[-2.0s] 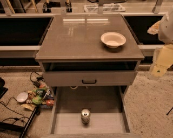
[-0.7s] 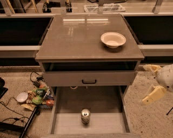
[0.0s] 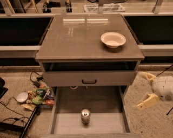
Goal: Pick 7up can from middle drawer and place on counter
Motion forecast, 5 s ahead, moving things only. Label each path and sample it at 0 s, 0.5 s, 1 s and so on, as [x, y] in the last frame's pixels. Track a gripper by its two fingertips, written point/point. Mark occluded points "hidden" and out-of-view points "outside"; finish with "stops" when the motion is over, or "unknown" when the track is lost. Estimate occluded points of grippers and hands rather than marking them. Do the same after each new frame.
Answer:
7up can: [86, 116] [86, 116] [86, 116] [86, 116] [86, 116] [86, 116] [86, 116] [86, 116] [85, 114] [83, 109] [80, 89]
robot gripper with yellow fingers: [139, 74]/[135, 108] [127, 80]/[123, 111] [116, 86]/[111, 113] [105, 94]/[99, 121] [100, 96]/[95, 123] [96, 97]/[91, 123] [90, 98]/[87, 124] [85, 106]/[84, 123] [83, 106]/[81, 119] [82, 101]/[79, 114] [80, 80]/[74, 93]

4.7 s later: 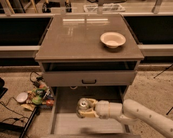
7up can: [83, 108] [78, 80] [75, 53] [74, 34] [74, 29] [67, 30] [61, 31] [56, 32] [56, 32] stops
robot gripper with yellow fingers: [82, 100]/[78, 112] [79, 71]/[72, 83] [77, 44]/[68, 55] [75, 26]/[67, 34] [73, 23]/[67, 28] [66, 24]/[60, 30] [60, 26]/[54, 31] [56, 26]/[49, 33] [56, 25]/[47, 35] [57, 23]/[45, 38] [57, 16]/[43, 31]

